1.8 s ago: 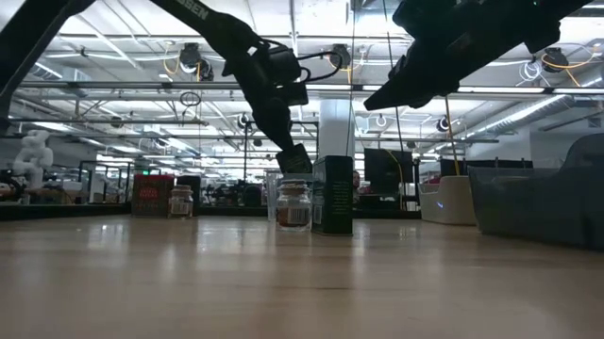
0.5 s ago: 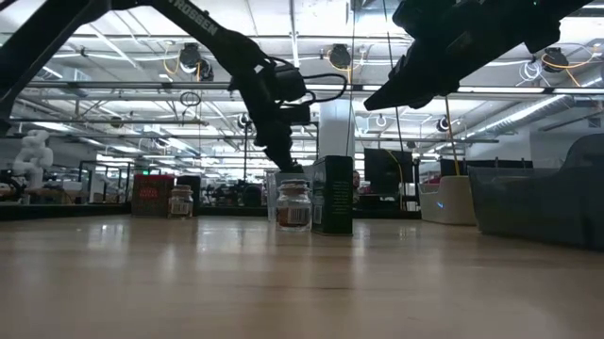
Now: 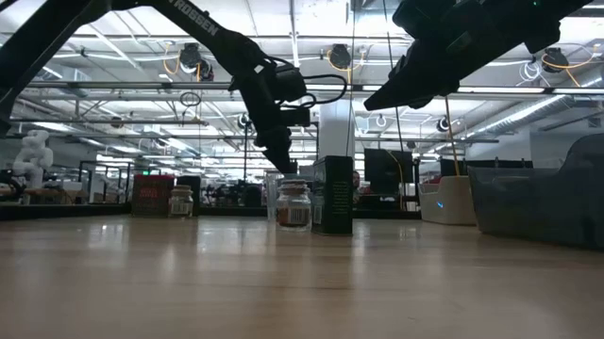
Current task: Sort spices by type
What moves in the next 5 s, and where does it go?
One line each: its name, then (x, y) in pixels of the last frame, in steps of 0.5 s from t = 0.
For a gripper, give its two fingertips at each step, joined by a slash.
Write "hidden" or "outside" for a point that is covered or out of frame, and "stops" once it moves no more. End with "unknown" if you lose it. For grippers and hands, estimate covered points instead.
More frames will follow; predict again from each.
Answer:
robot's left gripper: (292, 177)/(292, 179) (290, 150)/(289, 152) (232, 118)/(232, 115) (190, 102)/(188, 92) (161, 119)/(156, 109) (235, 82)/(227, 61) (310, 30)/outside outside outside outside outside
robot's right gripper: (367, 106)/(367, 106) (368, 106)/(368, 106) (371, 112)/(371, 112) (372, 113)/(372, 113) (372, 113)/(372, 113) (386, 124)/(386, 124) (384, 81)/(384, 81) (416, 109)/(416, 109) (458, 81)/(458, 81) (468, 64)/(468, 64) (466, 63)/(466, 63)

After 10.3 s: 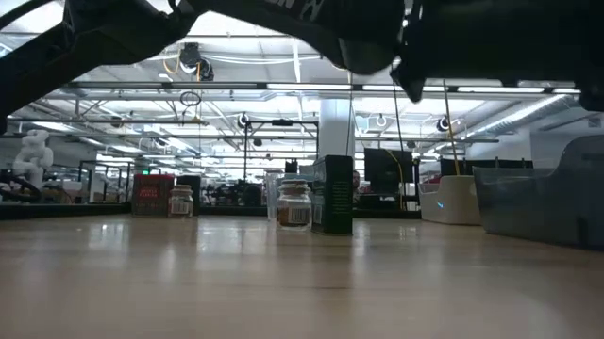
dark green spice tin: hidden hidden hidden (479, 53) (340, 80) (308, 126) (308, 156) (307, 184) (305, 192) stops
robot's left gripper: outside outside outside (466, 10)/outside (329, 57)/(333, 53) (297, 108)/(301, 106) (300, 140)/(306, 138) (298, 165)/(304, 165) (294, 174)/(300, 174) (289, 174)/(299, 175) (291, 153)/(301, 153)

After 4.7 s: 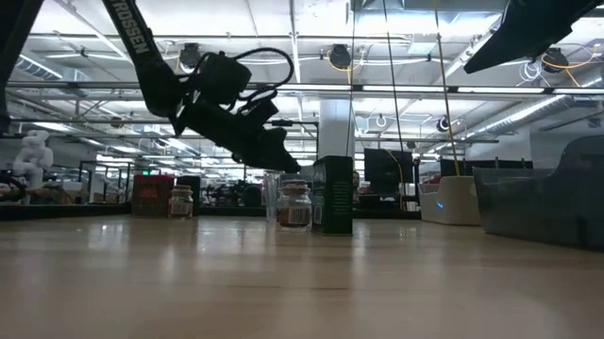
robot's left gripper: (291, 168)/(301, 168) (295, 141)/(305, 139) (259, 143)/(265, 142) (205, 133)/(206, 125) (165, 130)/(160, 121) (176, 138)/(167, 142) (180, 150)/(179, 153) (183, 161)/(192, 162) (184, 164)/(193, 165) (193, 163)/(202, 163) (202, 163)/(218, 162)
robot's right gripper: (466, 70)/(466, 70) (466, 70)/(466, 70) (466, 70)/(466, 70) (465, 69)/(465, 69) (450, 62)/(450, 62) stops

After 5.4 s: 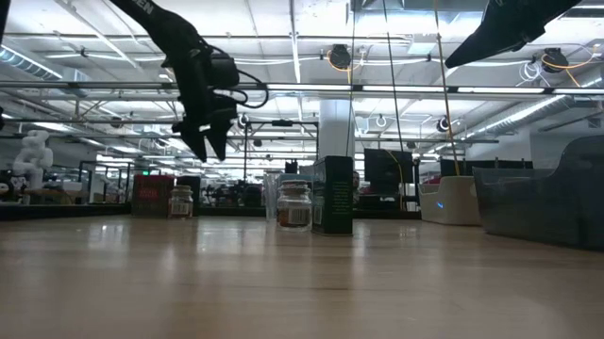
dark green spice tin: (188, 196) (188, 196) (188, 196) (188, 196) (188, 196) (188, 196) (188, 196) (188, 196) (188, 196) (190, 193) (203, 180)
robot's left gripper: (206, 162)/(223, 160) (192, 165)/(207, 164) (192, 165)/(206, 164) (186, 171)/(200, 171) (186, 173)/(199, 173) (184, 174)/(197, 173) (181, 184)/(193, 185) (184, 183)/(197, 183) (184, 183)/(197, 183) (184, 183)/(196, 183) (199, 167)/(211, 167)

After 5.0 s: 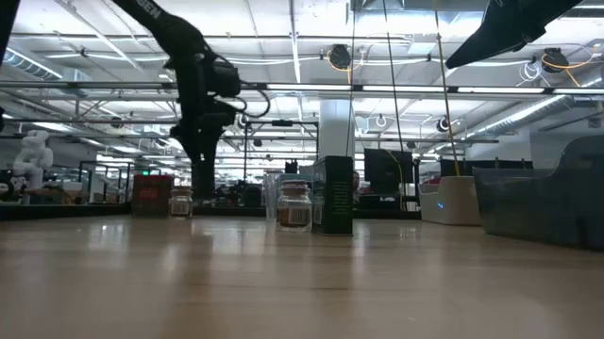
dark green spice tin: (203, 180) (227, 148) (277, 109) (293, 132) (296, 147) (287, 154) (292, 161) (286, 180) (284, 187) (286, 196) (286, 196)
robot's left gripper: (199, 167)/(211, 167) (220, 137)/(238, 132) (262, 105)/(286, 88) (285, 124)/(313, 107) (281, 142)/(310, 128) (266, 146)/(295, 136) (271, 150)/(300, 140) (269, 171)/(299, 164) (270, 176)/(300, 169) (266, 177)/(303, 168) (287, 157)/(320, 142)

